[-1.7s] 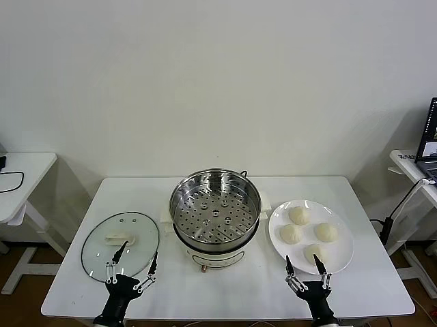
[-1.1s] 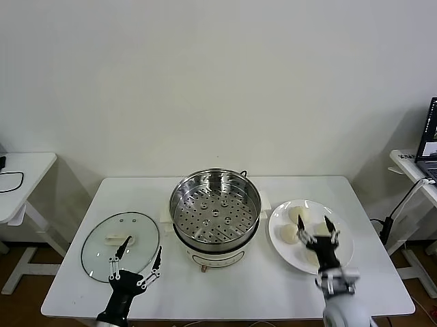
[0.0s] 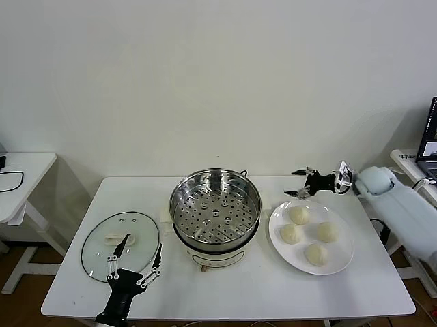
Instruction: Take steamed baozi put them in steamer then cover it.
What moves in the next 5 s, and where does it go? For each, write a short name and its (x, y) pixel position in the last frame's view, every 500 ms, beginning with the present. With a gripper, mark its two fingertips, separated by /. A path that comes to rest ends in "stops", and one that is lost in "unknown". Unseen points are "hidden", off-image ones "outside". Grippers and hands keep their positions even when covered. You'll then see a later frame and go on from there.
white baozi: (299, 215) (299, 215) (299, 215) (299, 214) (298, 211) (268, 181) (248, 174) (233, 183) (219, 191) stops
robot's left gripper: (127, 236)/(160, 246) (125, 236)/(158, 246) (123, 237)/(157, 246) (123, 237)/(157, 246) (122, 235)/(156, 244) (123, 233)/(157, 243) (120, 232)/(155, 241) (118, 231)/(153, 239) stops
robot's right gripper: (296, 180)/(293, 201) (304, 198)/(310, 218) (301, 203)/(308, 223) (300, 206)/(308, 225) (299, 197)/(306, 213) (263, 164)/(276, 176) (231, 175)/(247, 182) (218, 188)/(234, 192) (209, 189)/(231, 194) (225, 171)/(249, 182) (278, 180)/(293, 200)

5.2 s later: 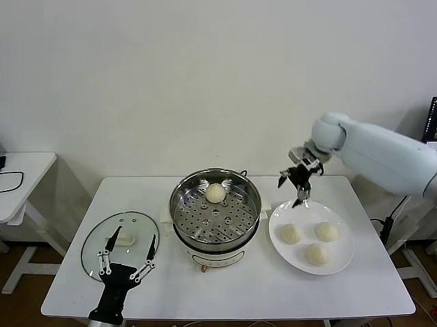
white baozi: (292, 234) (292, 234) (292, 234) (292, 234) (292, 211) (256, 182) (220, 195) (198, 207) (194, 213) stops
robot's right gripper: (287, 194)/(299, 214) (292, 216)/(302, 237) (291, 223)/(300, 244) (291, 225)/(299, 243) (290, 196)/(298, 213) (248, 176)/(258, 194) (211, 189)/(220, 207) (196, 200)/(206, 218) (193, 202)/(204, 223) (221, 183)/(233, 206) (289, 188)/(302, 211)

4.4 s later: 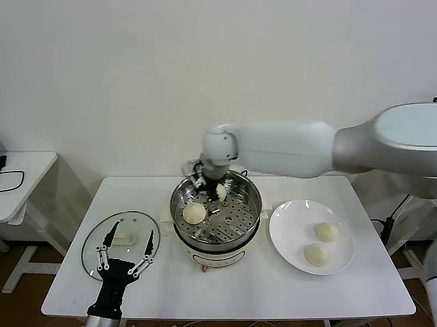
white baozi: (317, 254) (317, 254) (317, 254) (317, 254) (317, 254) (316, 252) (304, 221) (268, 208) (234, 206) (225, 225) (219, 231)
robot's right gripper: (209, 189)/(221, 211) (278, 182)/(290, 205) (309, 218)/(323, 241) (315, 238)/(328, 261) (315, 242)/(328, 266) (314, 242)/(325, 262) (300, 210)/(312, 228) (251, 184)/(271, 197) (226, 209)/(248, 212) (218, 226)/(239, 224) (212, 234)/(236, 229)

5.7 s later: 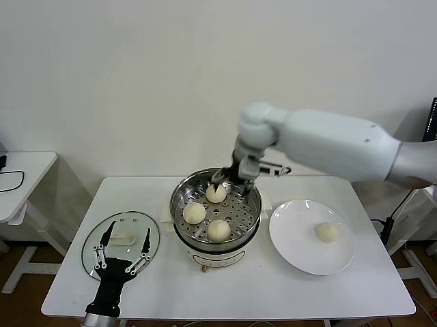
white baozi: (327, 232) (327, 232) (327, 232) (327, 232) (327, 232) (318, 219) (303, 196) (257, 188) (240, 199) (237, 204) (238, 207)
robot's right gripper: (225, 184)/(251, 193) (294, 169)/(308, 189) (326, 198)/(335, 219) (328, 216)/(337, 237) (327, 222)/(335, 243) (328, 221)/(335, 238) (299, 186)/(309, 204) (254, 181)/(265, 199) (240, 192)/(251, 209) (239, 198)/(250, 215) (236, 197)/(249, 217)

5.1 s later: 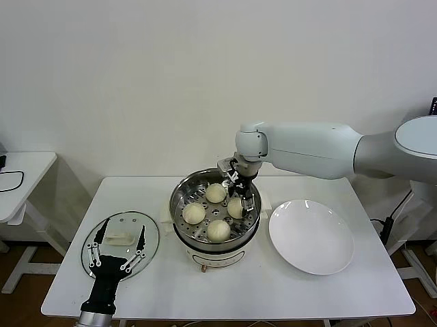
robot's left gripper: (107, 221)/(143, 228) (107, 218)/(144, 226) (101, 211)/(137, 218) (103, 208)/(135, 217) (104, 221)/(126, 234) (107, 234)/(120, 248) (108, 232)/(117, 246) (112, 225)/(119, 239) (114, 220)/(121, 233) (115, 219)/(121, 231) (118, 224)/(120, 229)
robot's right gripper: (235, 195)/(248, 216) (219, 175)/(228, 200) (228, 106)/(216, 132) (289, 112)/(263, 125) (325, 158)/(297, 160) (335, 189)/(308, 188) (333, 201)/(306, 200) (331, 205)/(304, 203) stops

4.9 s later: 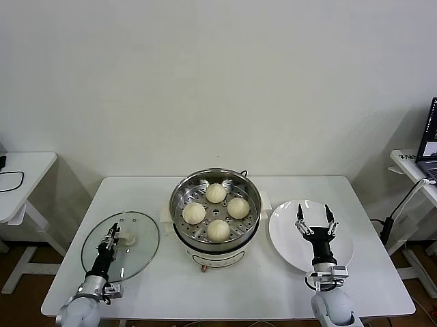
glass lid with cream handle: (120, 247) (117, 247) (110, 216) (136, 200) (184, 191) (210, 202) (215, 204) stops
robot's left gripper: (117, 223)/(120, 229) (116, 225)/(117, 227) (102, 201)/(103, 203) (115, 161)/(118, 163) (172, 163)/(174, 165) (201, 172)/(202, 175) (211, 174)/(212, 177) (214, 177)/(214, 180) stops

